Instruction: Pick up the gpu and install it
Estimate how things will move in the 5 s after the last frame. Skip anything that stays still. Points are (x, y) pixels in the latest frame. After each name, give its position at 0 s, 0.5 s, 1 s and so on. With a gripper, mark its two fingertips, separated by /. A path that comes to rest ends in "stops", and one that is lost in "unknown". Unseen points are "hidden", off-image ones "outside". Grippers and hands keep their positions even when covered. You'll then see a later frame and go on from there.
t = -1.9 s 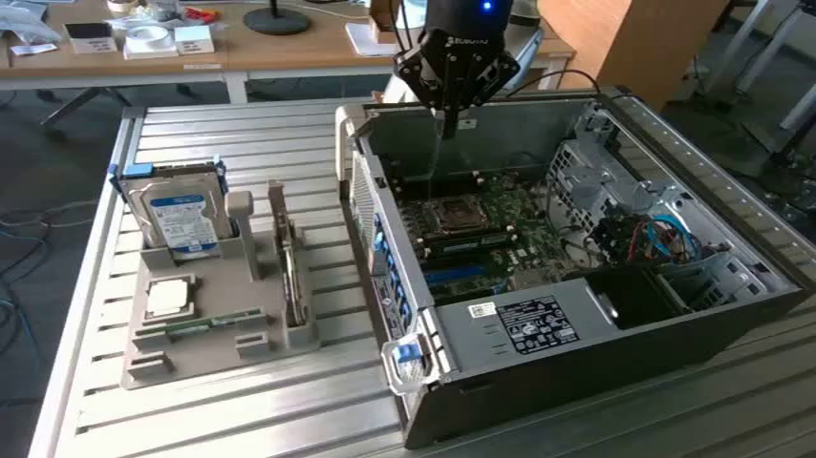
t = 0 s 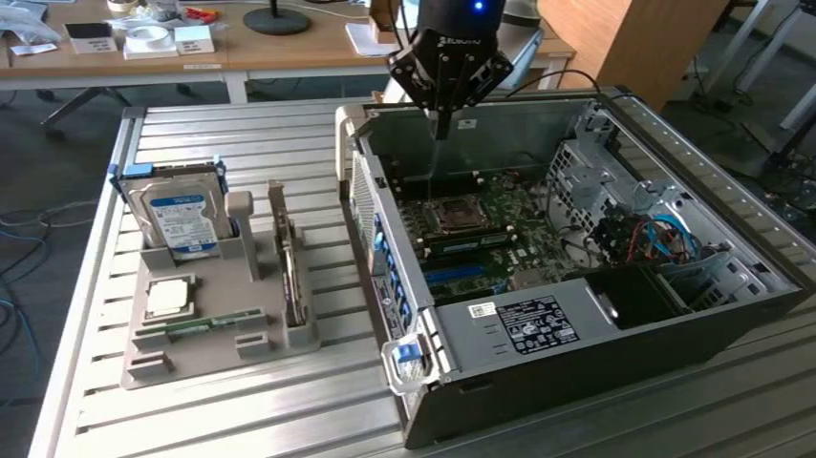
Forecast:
black two-finger gripper: (439, 139)/(445, 139) (433, 139)/(439, 139) (427, 140)/(433, 140) (420, 140)/(426, 140) (413, 141)/(419, 141) (406, 141)/(412, 141) (398, 142)/(404, 142) (389, 143)/(396, 143) (381, 144)/(388, 144) (374, 145)/(380, 145) (366, 145)/(372, 145)

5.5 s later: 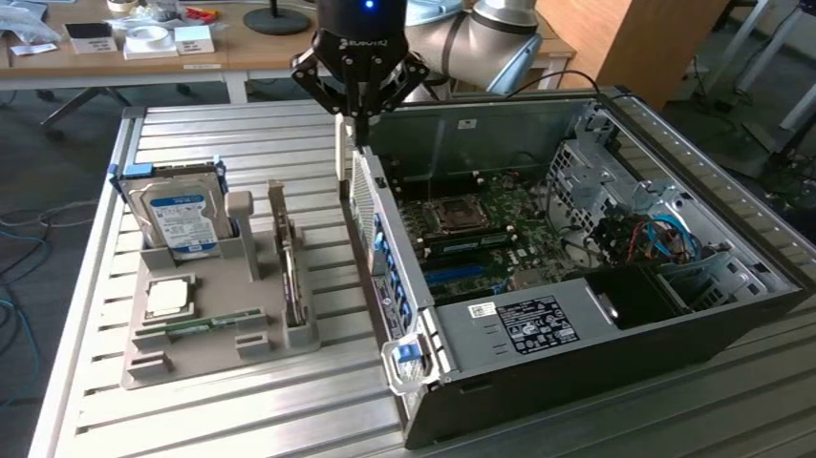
black two-finger gripper: (358, 146)/(365, 146) (349, 147)/(356, 147) (339, 148)/(346, 148) (330, 149)/(338, 149) (322, 149)/(330, 149) (314, 150)/(322, 150) (306, 151)/(314, 151) (299, 151)/(306, 151) (291, 152)/(299, 152) (283, 153)/(291, 153) (279, 153)/(287, 153)

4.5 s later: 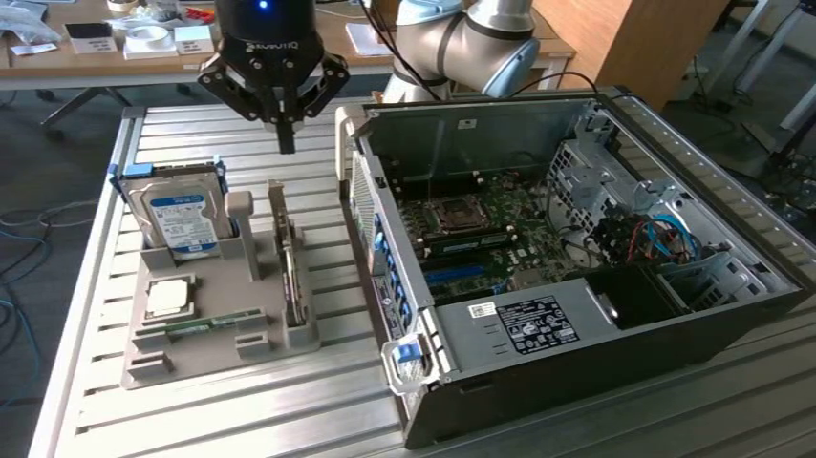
black two-finger gripper: (283, 153)/(291, 153) (279, 153)/(287, 153) (275, 154)/(283, 154) (272, 156)/(280, 156) (271, 160)/(279, 160) (269, 167)/(278, 167) (268, 175)/(277, 174) (268, 182)/(277, 182) (268, 190)/(277, 190) stops

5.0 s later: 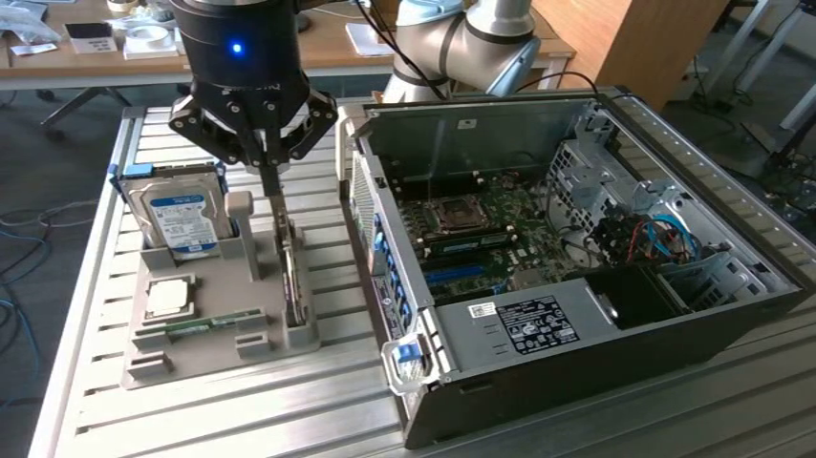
black two-finger gripper: (268, 196)/(277, 195) (268, 196)/(277, 195) (264, 196)/(281, 194) (254, 197)/(291, 194) (250, 199)/(295, 195) (251, 203)/(296, 199) (252, 206)/(296, 203) (252, 210)/(297, 206) (253, 212)/(298, 208) stops

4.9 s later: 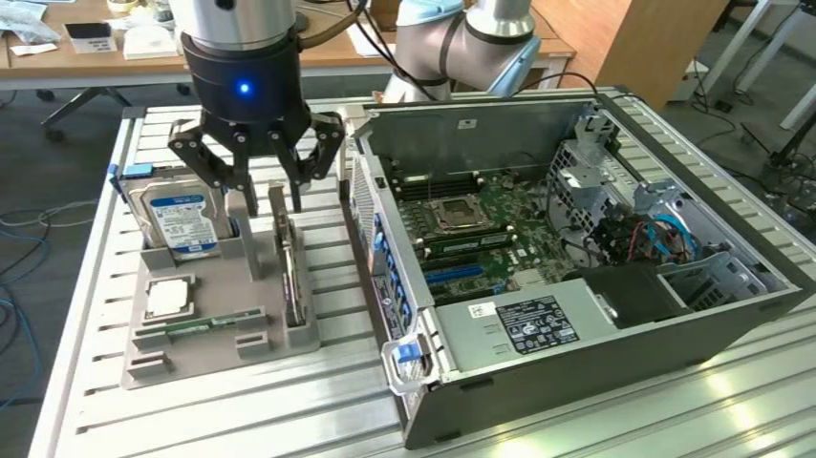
black two-finger gripper: (254, 216)/(298, 211) (255, 222)/(299, 217) (256, 228)/(299, 223) (257, 233)/(299, 228) (258, 238)/(301, 233) (259, 239)/(301, 235) (260, 243)/(301, 239) (260, 248)/(302, 243) (261, 252)/(302, 248) stops

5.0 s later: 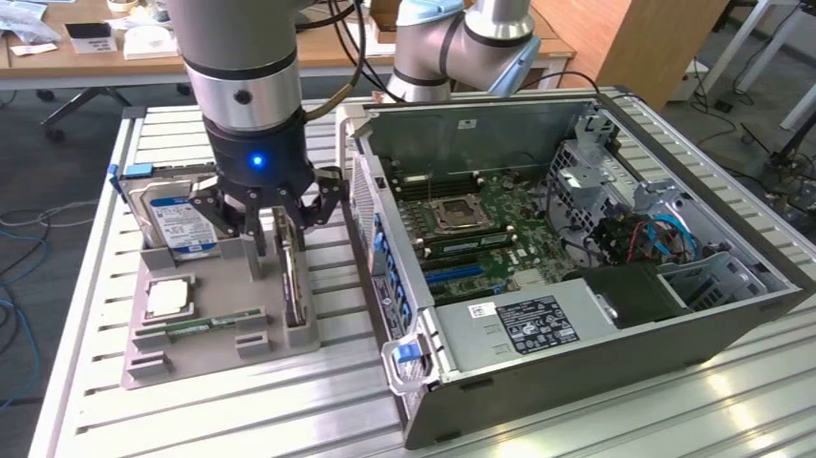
black two-finger gripper: (261, 254)/(302, 251) (262, 257)/(302, 253) (263, 259)/(303, 255) (263, 261)/(303, 258) (264, 264)/(303, 260) (264, 267)/(304, 264) (265, 272)/(305, 268) (266, 274)/(305, 270) stops

